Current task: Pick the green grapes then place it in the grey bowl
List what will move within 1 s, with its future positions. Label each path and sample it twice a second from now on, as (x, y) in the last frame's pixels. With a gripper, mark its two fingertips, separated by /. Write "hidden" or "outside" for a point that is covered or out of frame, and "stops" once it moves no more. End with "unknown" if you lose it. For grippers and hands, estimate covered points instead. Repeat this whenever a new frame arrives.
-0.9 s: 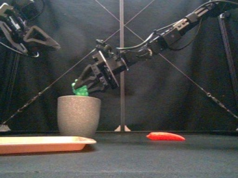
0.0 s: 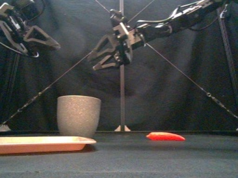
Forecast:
right gripper: (89, 60)/(93, 68) (133, 40)/(131, 54) (152, 32)/(146, 48)

